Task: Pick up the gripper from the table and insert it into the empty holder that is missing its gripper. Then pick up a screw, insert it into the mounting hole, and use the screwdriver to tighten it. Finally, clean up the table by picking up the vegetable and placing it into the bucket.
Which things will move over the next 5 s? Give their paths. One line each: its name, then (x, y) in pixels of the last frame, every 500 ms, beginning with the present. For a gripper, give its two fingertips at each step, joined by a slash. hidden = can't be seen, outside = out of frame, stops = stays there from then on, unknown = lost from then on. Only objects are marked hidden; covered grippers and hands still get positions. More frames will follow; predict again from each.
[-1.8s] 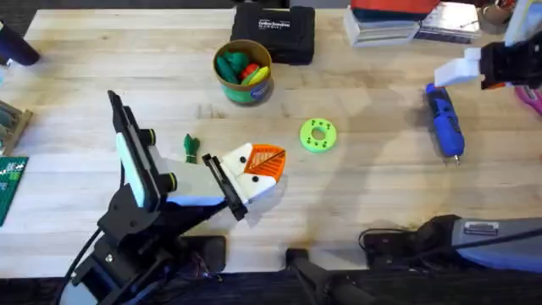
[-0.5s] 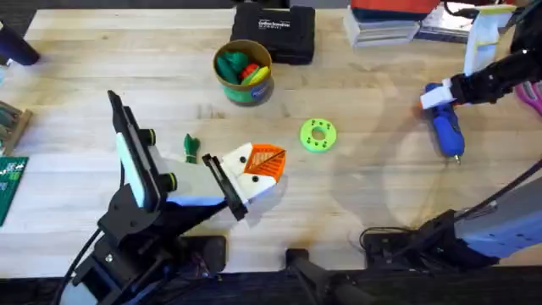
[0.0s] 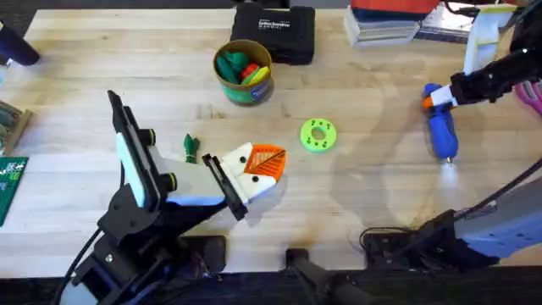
blue electric screwdriver: (440, 123) (488, 68) (420, 62) (352, 56) (284, 51) (234, 68) (224, 77) (223, 77) (222, 75) (223, 77) (226, 78)
right gripper: (423, 104)/(447, 103) (476, 45)/(501, 44) (407, 38)/(434, 29) (338, 31)/(366, 15) (269, 24)/(298, 0) (211, 66)/(241, 19) (200, 76)/(227, 30) (199, 78)/(225, 30) (199, 76)/(226, 28) (200, 77)/(227, 30) (203, 78)/(230, 31)

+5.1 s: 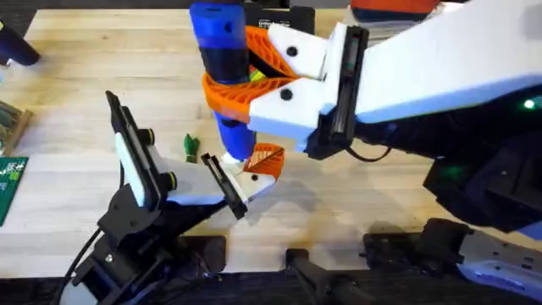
blue electric screwdriver: (227, 78) (224, 80) (225, 82) (227, 78) (239, 59) (276, 66) (312, 73) (348, 80) (370, 83) (370, 79) (370, 76)
right gripper: (203, 78)/(231, 30) (201, 79)/(228, 32) (202, 82)/(228, 37) (203, 77)/(231, 30) (215, 56)/(248, 7) (255, 67)/(279, 26) (296, 77)/(310, 46) (336, 87)/(342, 65) (361, 93)/(362, 74) (360, 94)/(365, 69) (359, 95)/(368, 64)

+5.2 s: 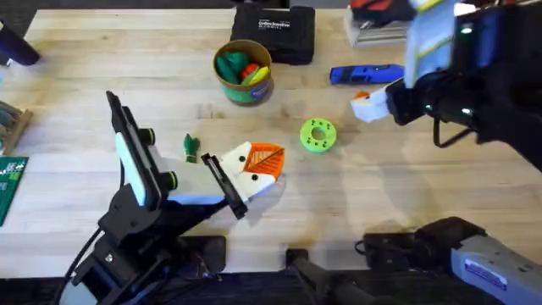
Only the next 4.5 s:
green toy asparagus bundle: (191, 155) (191, 155) (191, 155) (191, 155) (191, 155) (191, 155) (191, 155) (191, 121) (202, 44) (249, 8)
left gripper: (283, 148)/(285, 151) (256, 132)/(258, 133) (229, 115)/(232, 116) (192, 111)/(214, 110) (159, 135)/(219, 127) (156, 161)/(228, 148) (167, 167)/(216, 158) (182, 129)/(200, 127) (193, 52)/(210, 48) (240, 14)/(256, 12)
right gripper: (359, 95)/(369, 62) (350, 86)/(373, 60) (341, 78)/(376, 58) (336, 73)/(378, 57) (335, 74)/(376, 58) (331, 76)/(372, 62) stops

